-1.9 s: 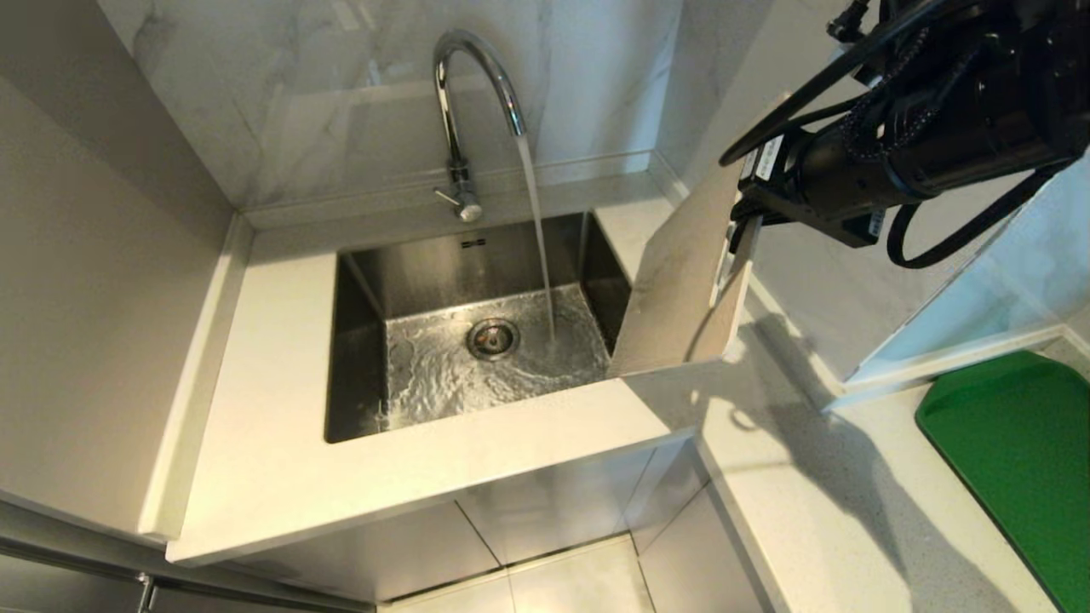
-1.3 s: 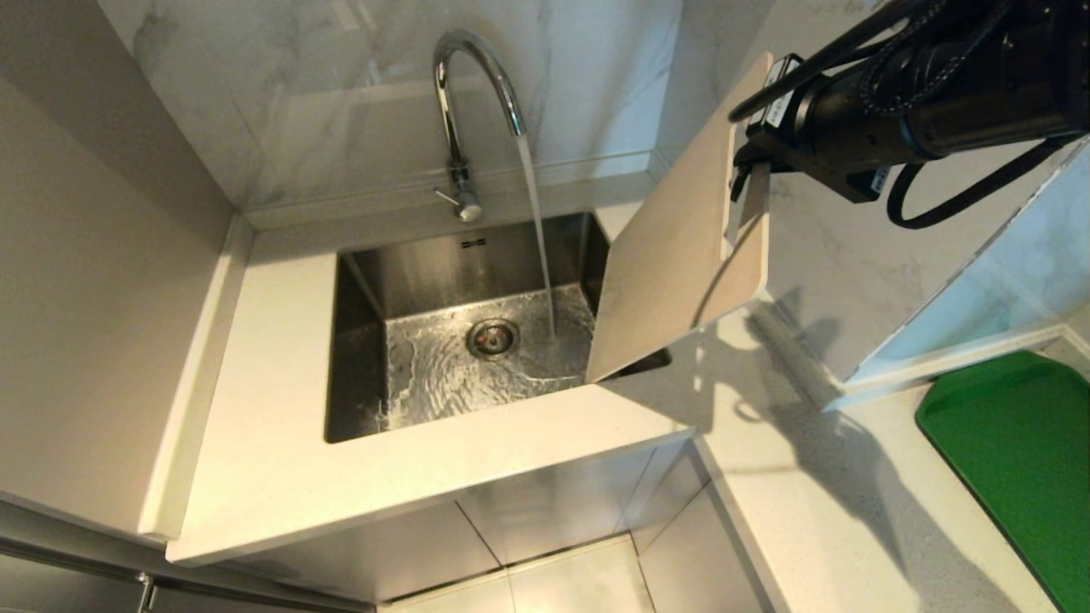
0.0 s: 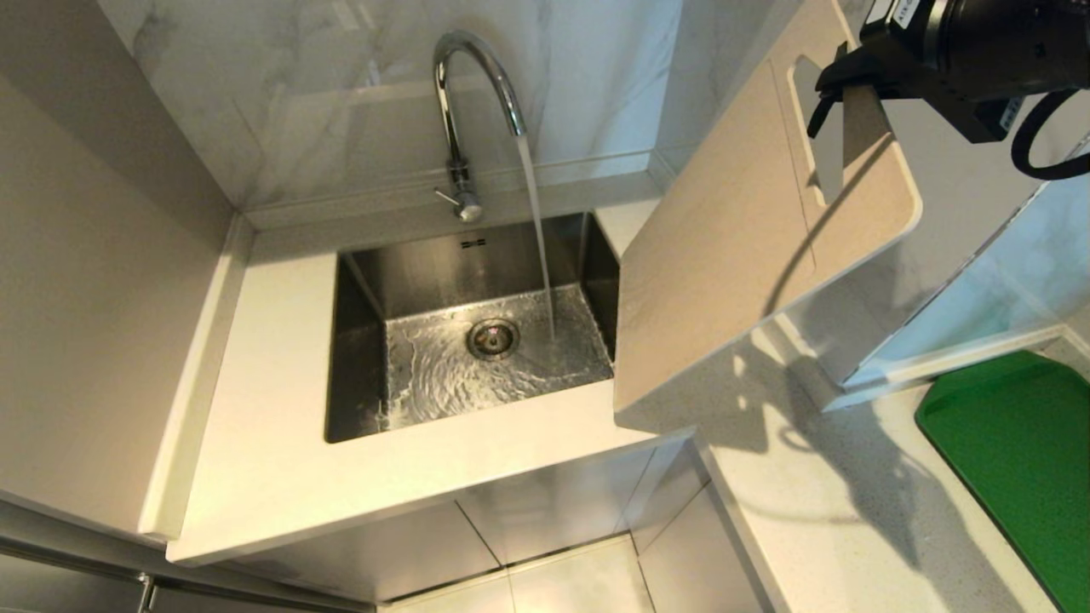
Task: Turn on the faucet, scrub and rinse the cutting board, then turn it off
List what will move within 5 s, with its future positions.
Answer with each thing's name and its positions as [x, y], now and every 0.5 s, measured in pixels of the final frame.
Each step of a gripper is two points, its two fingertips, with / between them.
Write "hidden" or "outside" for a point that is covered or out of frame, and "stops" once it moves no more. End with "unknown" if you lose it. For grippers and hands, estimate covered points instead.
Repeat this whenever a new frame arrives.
beige cutting board: [749, 221] [756, 218] [762, 215] [761, 213] [705, 234] [629, 269] [580, 296] [572, 299] [599, 283] [672, 274] [751, 275]
robot's right gripper: [821, 90]/[827, 94] [823, 87]/[828, 91] [830, 85]/[835, 89] [832, 82]/[837, 86] [778, 109]/[783, 113] [699, 166]/[702, 170] [653, 200]/[656, 204] [644, 212]/[647, 215] [672, 189]/[675, 193] [753, 145]/[757, 151] [838, 153]/[842, 159]

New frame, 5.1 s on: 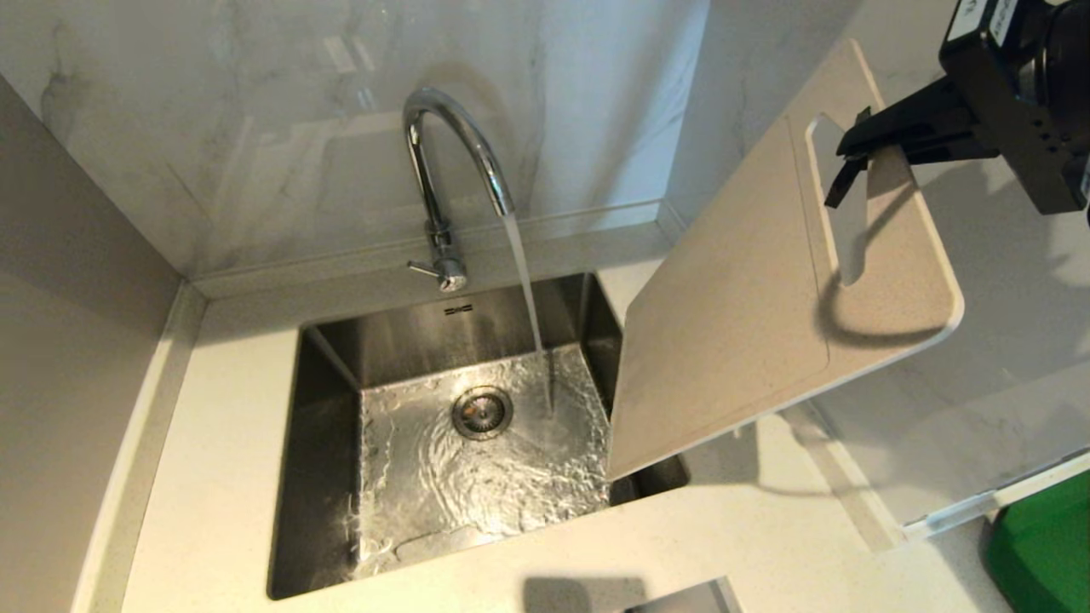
beige cutting board: [772, 276] [774, 279] [794, 279] [824, 277] [837, 277] [836, 279] [835, 280] [844, 281] [860, 282] [855, 280] [826, 275]
yellow and green sponge: hidden hidden hidden [312, 209] [377, 225] [499, 255] [621, 284] [663, 331] [651, 388] [613, 422] [544, 428]
robot's left gripper: outside outside outside [182, 305]/[180, 306] [482, 287]/[482, 286] [602, 290]/[603, 289] [662, 322]/[664, 322] [689, 381]/[691, 381] [679, 424]/[681, 424] [600, 495]/[601, 496] [522, 523]/[523, 524]
robot's right gripper: [842, 150]/[847, 155] [842, 139]/[847, 145] [866, 127]/[871, 133] [908, 119]/[913, 126] [910, 108]/[914, 115] [916, 110]/[920, 118] [931, 107]/[935, 115] [941, 97]/[945, 106] [951, 86]/[954, 95] [952, 84]/[956, 93] [959, 57]/[962, 67]

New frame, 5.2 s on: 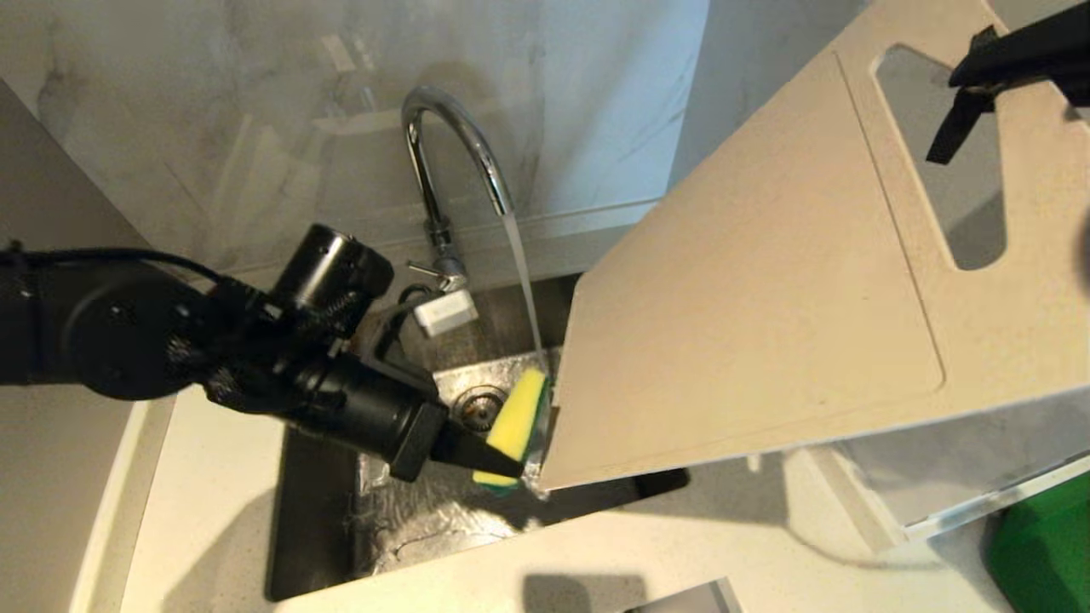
beige cutting board: [814, 272] [854, 300] [875, 310] [870, 314] [824, 306] [815, 306] [811, 310] [739, 303] [656, 295] [599, 293] [588, 297]
yellow and green sponge: [516, 431] [552, 309] [616, 316] [608, 367] [547, 412] [481, 417] [416, 355] [361, 296] [309, 240] [274, 210] [264, 219]
robot's left gripper: [518, 476]/[519, 477] [560, 335]/[561, 335] [631, 358]/[632, 358] [618, 403]/[620, 404] [547, 452]/[549, 453] [485, 465]/[486, 466] [431, 406]/[432, 406] [377, 353]/[379, 353] [332, 287]/[334, 287] [320, 270]/[321, 270] [310, 284]/[311, 284]
robot's right gripper: [958, 73]/[962, 83] [984, 89]/[988, 98] [993, 83]/[995, 94] [978, 86]/[980, 96] [945, 93]/[948, 102] [929, 102]/[932, 111] [921, 111]/[925, 120] [824, 142]/[828, 149] [714, 170]/[718, 175] [666, 194]/[670, 198] [652, 209]/[655, 213]

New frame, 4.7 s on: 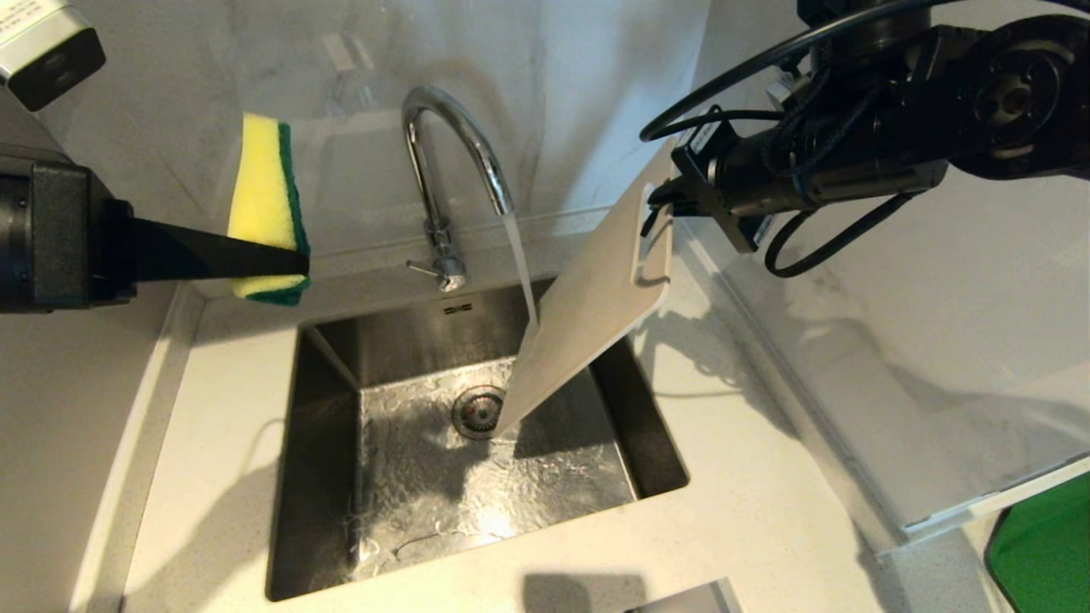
beige cutting board: [588, 295] [590, 297] [628, 281] [703, 276] [753, 306] [788, 402] [766, 453] [757, 486] [750, 515] [720, 536] [668, 545]
yellow and green sponge: [267, 211] [262, 225] [265, 229] [269, 233] [271, 238] [266, 235] [267, 236] [269, 244] [270, 253] [267, 261] [260, 278]
robot's left gripper: [315, 276]/[316, 275] [310, 290]/[311, 290] [312, 295]/[313, 295] [315, 297]/[316, 297] [316, 301]/[317, 301] [313, 299]/[314, 299] [314, 301]/[315, 301] [314, 313]/[315, 313] [315, 317]/[316, 317] [312, 320]/[313, 320] [304, 345]/[305, 346]
robot's right gripper: [657, 201]/[660, 205] [655, 206]/[658, 210] [702, 178]/[706, 183] [794, 154]/[798, 160] [847, 172]/[851, 179] [866, 275]/[871, 280] [869, 342]/[874, 347] [922, 418]/[928, 421] [928, 475]/[935, 476] [900, 511]/[907, 511] [837, 511]/[845, 512]

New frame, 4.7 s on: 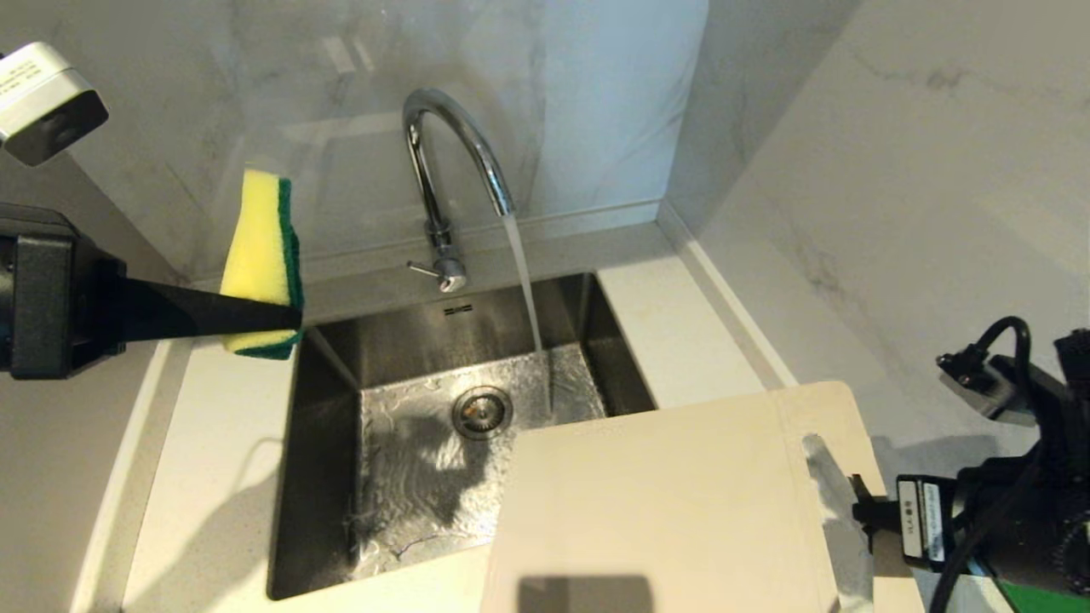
beige cutting board: [693, 541] [645, 548] [616, 547] [603, 534] [601, 510] [608, 506] stops
yellow and green sponge: [262, 266] [257, 288] [243, 294] [230, 318] [220, 336] [216, 336] [212, 337] [209, 337] [204, 335] [191, 330] [167, 327]
robot's left gripper: [307, 328]/[308, 328] [303, 351]/[304, 351] [290, 355]/[291, 355] [275, 387]/[275, 388] [268, 399]/[268, 400] [265, 405]/[266, 406] [261, 399]/[262, 400] [260, 398]/[260, 400] [256, 401]/[256, 402] [244, 391]/[244, 392] [221, 396]/[221, 398]
robot's right gripper: [866, 510]/[874, 511] [819, 508]/[827, 510] [792, 520]/[800, 521] [767, 511]/[774, 512] [763, 505]/[771, 507] [748, 492]/[795, 505] [760, 470]/[832, 489] [831, 405]/[895, 421] [922, 379]/[925, 380] [1009, 335]/[1012, 336] [1085, 455]/[1088, 454]

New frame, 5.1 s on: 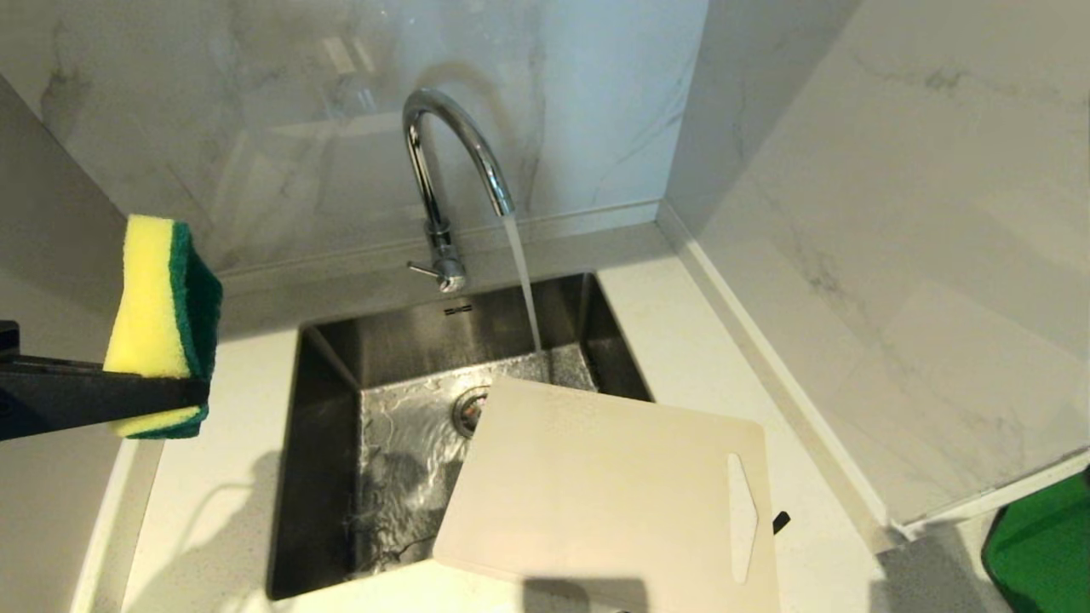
yellow and green sponge: [163, 327] [151, 337] [116, 368] [109, 380] [127, 395] [219, 408] [265, 420] [255, 422] [225, 423] [216, 426] [211, 434]
robot's left gripper: [220, 397]/[220, 398] [208, 409]/[208, 410] [174, 439]/[173, 441] [156, 448]/[155, 451] [175, 463]/[174, 466] [265, 463]/[266, 465] [289, 479]/[291, 479] [266, 455]/[269, 454] [234, 455]/[236, 454] [227, 452]/[230, 451] [212, 462]/[230, 459]

